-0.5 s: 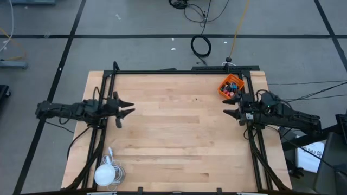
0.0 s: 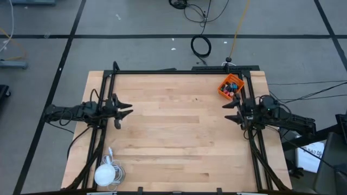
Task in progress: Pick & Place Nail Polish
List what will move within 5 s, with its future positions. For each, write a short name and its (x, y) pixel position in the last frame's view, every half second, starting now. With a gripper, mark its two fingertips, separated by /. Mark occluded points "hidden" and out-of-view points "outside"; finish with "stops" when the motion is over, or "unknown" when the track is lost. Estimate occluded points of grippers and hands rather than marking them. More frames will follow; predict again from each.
robot's right gripper: (225, 115)/(223, 107) (224, 120)/(221, 111) (220, 122)/(217, 114) (217, 122)/(216, 113) stops

